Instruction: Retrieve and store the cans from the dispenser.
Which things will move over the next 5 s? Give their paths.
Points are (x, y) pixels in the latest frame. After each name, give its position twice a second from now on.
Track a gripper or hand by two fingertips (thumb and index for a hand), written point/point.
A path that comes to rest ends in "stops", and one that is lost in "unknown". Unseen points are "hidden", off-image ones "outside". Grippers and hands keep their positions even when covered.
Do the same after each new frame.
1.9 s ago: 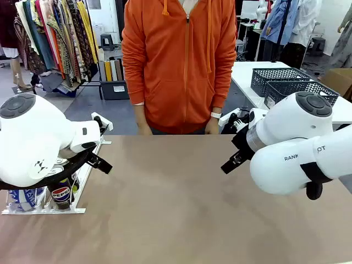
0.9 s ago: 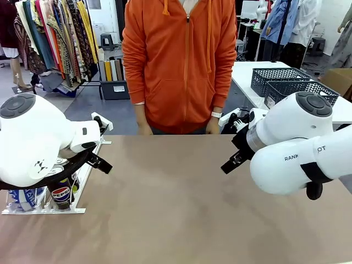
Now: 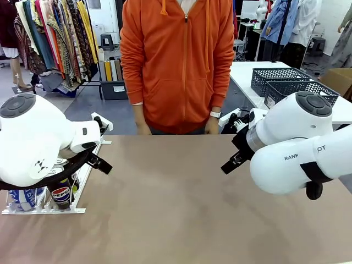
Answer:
dark gray plastic basket: (301, 99) (301, 99) (301, 99) (301, 99) (303, 101) (314, 117) (279, 152) (277, 164) stops
hand on the left: (151, 138)/(147, 145) (147, 139)/(143, 146) (158, 136)/(155, 144) (236, 107)/(240, 116) (277, 93)/(286, 102) (275, 101)/(284, 109) (240, 116)/(240, 127) (233, 124)/(233, 137) (191, 131)/(189, 141) (148, 137)/(144, 145) (143, 137)/(139, 145)
hand on the right: (205, 136)/(208, 144) (202, 135)/(206, 142) (215, 123)/(218, 129) (249, 91)/(252, 99) (269, 82)/(272, 88) (288, 90)/(299, 96) (280, 116)/(289, 120) (271, 121)/(283, 123) (238, 129)/(245, 134) (205, 137)/(208, 145) (206, 138)/(210, 145)
robot's left gripper: (109, 172)/(91, 160) (112, 162)/(93, 159) (1, 101)/(9, 123) outside outside outside outside outside (1, 164)/outside (21, 174)/outside (29, 176)/outside
robot's right gripper: (242, 157)/(225, 170) (245, 168)/(226, 166) outside outside outside stops

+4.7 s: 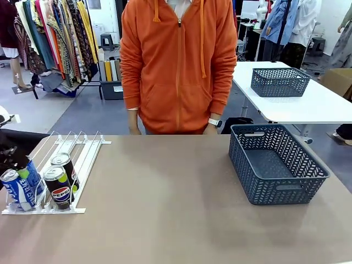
hand on the left: (141, 137)/(137, 145) (145, 137)/(141, 145) (149, 137)/(145, 145) (156, 137)/(152, 145) (174, 137)/(170, 144) (172, 137)/(168, 144) (170, 137)/(167, 144) stops
hand on the right: (203, 138)/(207, 145) (208, 138)/(212, 145) (213, 137)/(217, 145) (224, 133)/(228, 138) (234, 137)/(238, 145) (233, 136)/(236, 144) (231, 136)/(234, 143) (229, 135)/(233, 142) stops
robot's left gripper: (25, 177)/outside (31, 177)/(1, 179) (27, 180)/(8, 181) (26, 180)/(8, 181) (26, 180)/(8, 181) (25, 182)/(6, 183) (28, 183)/outside (27, 182)/outside (30, 185)/outside (29, 188)/outside (24, 189)/(6, 190)

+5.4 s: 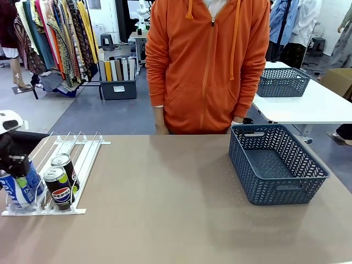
blue Pocari Sweat can: (16, 187) (2, 152) (0, 135) (61, 142) (116, 171) (161, 193) (166, 193) (168, 194) stops
blue Pocari Sweat can: (29, 177) (18, 192) stops
hand on the left: (168, 137)/(164, 144) (167, 137)/(163, 144) (168, 137)/(164, 144) (168, 137)/(164, 144) (167, 137)/(164, 144) (167, 137)/(163, 144) (167, 137)/(163, 144) (168, 137)/(164, 144) (172, 137)/(168, 145) (181, 137)/(175, 150) (181, 169)/(177, 179)
hand on the right: (227, 135)/(230, 142) (227, 135)/(230, 142) (227, 135)/(230, 142) (227, 135)/(230, 142) (226, 135)/(230, 142) (226, 135)/(230, 142) (226, 135)/(230, 142) (226, 135)/(230, 142) (228, 135)/(232, 142) (233, 134)/(236, 141) (232, 130)/(235, 137)
robot's left gripper: (24, 187)/(5, 188) (0, 150)/outside outside (58, 138)/(42, 140) (161, 183)/(145, 178) (168, 197)/(153, 190) (173, 198)/(157, 193) (180, 195)/(154, 186) (160, 161)/(132, 157) (34, 120)/(20, 132) outside

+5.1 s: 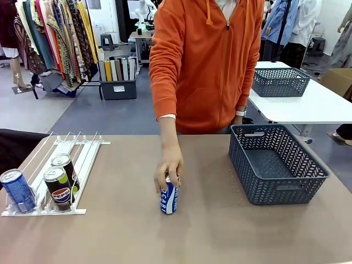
blue Pocari Sweat can: (169, 194) (238, 123) (268, 143) stops
hand on the left: (180, 177)/(177, 186) (227, 113)/(228, 124) (271, 128)/(278, 135) (221, 131)/(223, 137) (172, 134)/(167, 139) (172, 133)/(168, 138) (173, 135)/(168, 141) (163, 135)/(158, 142) (153, 136)/(149, 143) (146, 136)/(143, 143) (153, 136)/(149, 144)
hand on the right: (232, 129)/(234, 136) (222, 104)/(238, 102) (241, 134)/(244, 141) (241, 135)/(245, 142) (242, 136)/(245, 144) (240, 137)/(243, 144) (237, 136)/(240, 143) (229, 137)/(232, 144) (221, 138)/(224, 145) (214, 139)/(217, 146) (215, 138)/(218, 146)
robot's left gripper: outside outside outside outside (4, 169)/outside (7, 170)/outside (20, 179)/outside (32, 182)/(2, 182) (31, 187)/(0, 187) (28, 190)/(2, 190) (26, 190)/(7, 190)

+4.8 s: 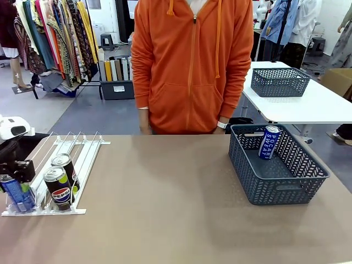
blue Pocari Sweat can: (18, 191) (18, 186) (8, 146) (15, 148) (23, 149) (79, 164) (146, 182) (174, 188) stops
robot's left gripper: (26, 191)/(7, 191) (27, 186)/(8, 186) (8, 145)/outside outside (8, 147)/outside (148, 174)/(132, 168) (180, 191)/(165, 181) (182, 191)/(167, 183) (184, 190)/(169, 182) (189, 188)/(165, 175) (180, 156)/(154, 149)

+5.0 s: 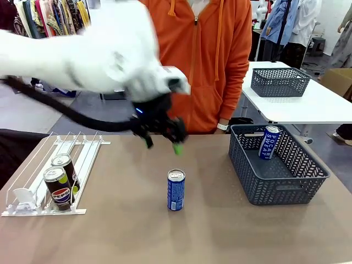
blue Pocari Sweat can: (176, 190) (176, 190) (180, 178) (206, 151) (244, 125) (249, 138) (251, 142) stops
hand on the left: (150, 136)/(146, 143) (177, 143)/(174, 151) (177, 155)/(184, 153) (204, 144)/(213, 134) (241, 115)/(245, 105) (235, 111)/(240, 109) (190, 125)/(189, 128) (175, 131)/(171, 136) (187, 132)/(183, 139) (208, 132)/(205, 143) (229, 132)/(227, 147)
hand on the right: (213, 139)/(216, 146) (217, 137)/(220, 144) (220, 136)/(224, 143) (225, 135)/(228, 142) (231, 134)/(234, 141) (235, 135)/(239, 143) (240, 137)/(243, 144) (240, 137)/(244, 144) (248, 135)/(253, 141) (260, 131)/(267, 136) (273, 128)/(282, 131)
robot's left gripper: (180, 156)/(154, 149) (66, 98)/(54, 115) (4, 103)/(8, 131) (6, 104)/(9, 131) (5, 104)/(8, 131) (7, 106)/(8, 132) (42, 158)/(17, 164) (52, 159)/(22, 161) (56, 165)/(27, 165) (66, 177)/(36, 178) (69, 181)/(41, 182)

